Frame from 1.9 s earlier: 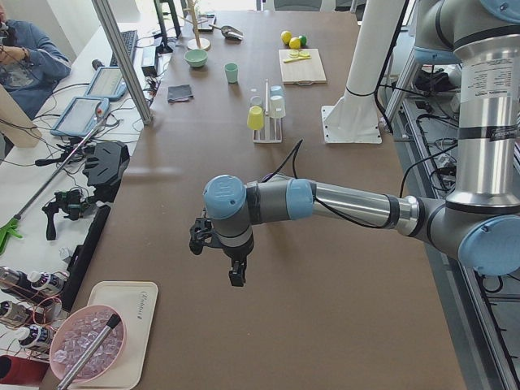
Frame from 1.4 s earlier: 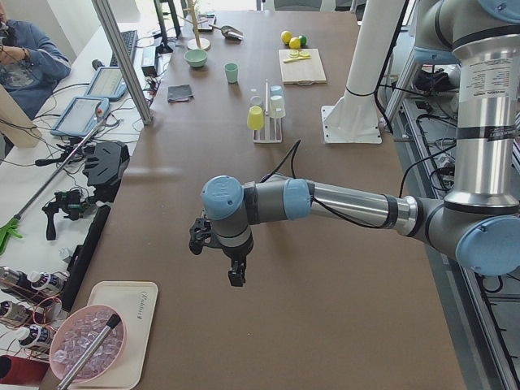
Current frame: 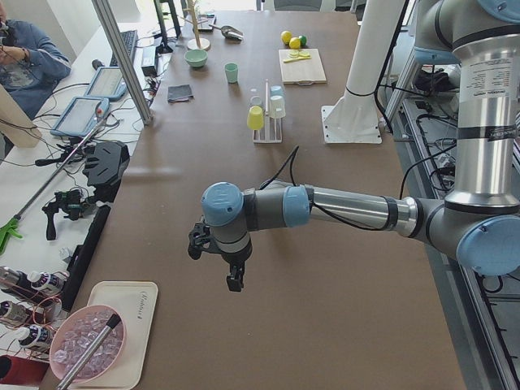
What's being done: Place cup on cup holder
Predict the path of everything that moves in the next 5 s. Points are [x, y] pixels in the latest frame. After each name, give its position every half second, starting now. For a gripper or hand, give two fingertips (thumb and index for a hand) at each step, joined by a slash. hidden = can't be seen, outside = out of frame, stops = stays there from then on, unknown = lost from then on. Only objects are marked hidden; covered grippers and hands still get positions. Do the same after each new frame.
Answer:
hand on the right: [6, 48]/[2, 52] [7, 48]/[2, 51] [8, 47]/[2, 51] [8, 46]/[1, 49] [5, 42]/[1, 46] [3, 38]/[0, 42] [3, 38]/[0, 42] [4, 41]/[0, 45] [5, 44]/[0, 48] [3, 47]/[0, 52] [2, 49]/[0, 54]
robot's left gripper: [240, 286]/[245, 255] [240, 285]/[245, 255] [240, 285]/[245, 255] [240, 285]/[245, 255] [240, 285]/[245, 255] [242, 282]/[247, 252] [243, 276]/[248, 246] [231, 259]/[235, 231] [230, 241]/[235, 217] [223, 224]/[230, 203] [223, 209]/[230, 191]
robot's right gripper: [262, 4]/outside [262, 4]/outside [259, 5]/outside [251, 8]/[250, 1] [241, 18]/[238, 10] [233, 27]/[232, 19] [221, 29]/[220, 21] [215, 41]/[215, 32] [210, 56]/[210, 47] [214, 66]/[213, 57] [217, 73]/[216, 64]

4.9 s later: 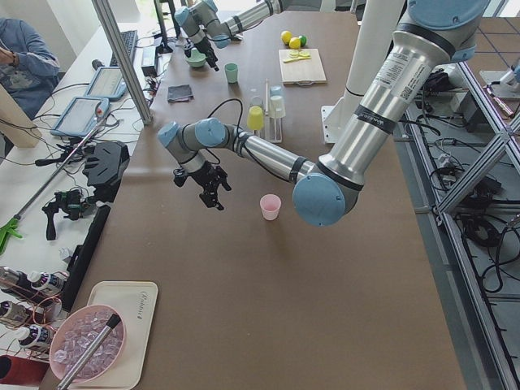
green cup: [232, 73] [232, 73] [232, 73] [232, 73] [232, 73] [232, 73] [232, 73] [232, 73] [231, 73] [227, 68] [222, 64]
robot's left gripper: [222, 210]/[230, 192] [230, 205]/[238, 188] [234, 204]/[244, 189] [238, 204]/[248, 189] [240, 202]/[252, 187] [246, 202]/[259, 187] [253, 203]/[266, 189] [256, 207]/[271, 194] [260, 209]/[275, 196] [262, 211]/[277, 198] [265, 213]/[281, 200]
robot's right gripper: [217, 72]/[216, 63] [219, 77]/[218, 68] [224, 82]/[223, 72] [226, 83]/[225, 74] [229, 85]/[228, 76] [232, 85]/[230, 75] [233, 83]/[231, 74] [234, 83]/[232, 74] [234, 83]/[231, 74] [234, 81]/[232, 75] [226, 75]/[224, 68]

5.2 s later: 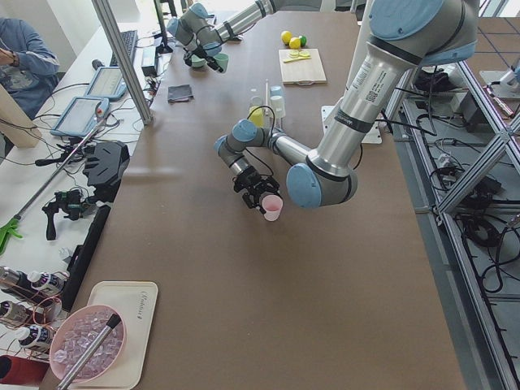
pink cup: [272, 208] [271, 209] [258, 190] [244, 169] [234, 148] [242, 122] [251, 102] [262, 97] [272, 93] [277, 93] [278, 97]
green cup: [221, 63] [215, 55] [209, 52] [204, 49] [199, 46] [199, 45] [203, 47] [216, 57] [229, 66] [237, 74] [240, 80]
hand on the right: [2, 50]/[0, 54] [5, 49]/[0, 53] [7, 47]/[1, 52] [9, 46]/[2, 51] [10, 45]/[3, 50] [10, 45]/[2, 50] [10, 46]/[2, 50] [11, 48]/[3, 52] stops
robot's left gripper: [266, 214]/[281, 201] [266, 214]/[278, 205] [250, 201]/[260, 192] [236, 180]/[246, 170] [230, 158]/[239, 148] [236, 133]/[245, 123] [249, 110]/[257, 100] [259, 104]/[265, 93] [272, 100]/[277, 89] [275, 102]/[280, 92] [276, 107]/[281, 96]
robot's right gripper: [223, 73]/[221, 67] [215, 64]/[213, 58] [211, 57]/[209, 51] [201, 57]/[200, 52] [194, 54]/[192, 50] [192, 54]/[190, 51] [197, 47]/[193, 46] [212, 53]/[205, 54] [230, 66]/[221, 68] [236, 72]/[226, 74] [241, 80]/[231, 82]

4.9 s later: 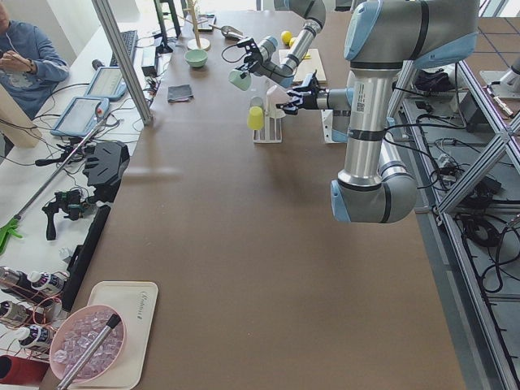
pink cup: [278, 97] [277, 98] [275, 99] [275, 102] [277, 109] [278, 116] stops
green cup: [240, 80] [242, 81] [244, 83] [246, 84] [247, 83] [248, 82] [250, 83] [251, 84] [253, 88] [254, 93] [254, 97]
robot's left gripper: [276, 106]/[281, 96] [275, 108]/[280, 98] [272, 108]/[277, 98] [272, 109]/[276, 99] [272, 111]/[277, 101] [272, 112]/[277, 101] [273, 114]/[279, 100] [257, 114]/[264, 99] [232, 128]/[241, 113] [212, 155]/[221, 138] [203, 187]/[206, 167]
robot's right gripper: [239, 78]/[229, 80] [245, 83]/[235, 86] [247, 86]/[236, 88] [246, 85]/[236, 87] [247, 83]/[236, 86] [249, 82]/[238, 85] [250, 82]/[239, 85] [252, 84]/[241, 87] [253, 83]/[242, 87] stops

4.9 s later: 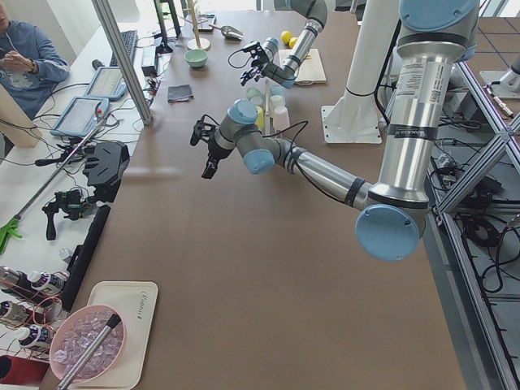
robot's left gripper: [203, 181]/[208, 161] [205, 210]/[201, 188] [212, 237]/[206, 214] [225, 262]/[223, 234] [231, 279]/[231, 249] [225, 281]/[231, 251] [230, 288]/[236, 258] [237, 292]/[242, 262] stops
robot's right gripper: [253, 82]/[241, 86] [247, 73]/[232, 77] [217, 61]/[206, 61] [194, 54]/[189, 52] [200, 46]/[200, 42] [233, 31]/[235, 28] [251, 21]/[250, 15] [259, 11]/[256, 4] [257, 4]/outside stops

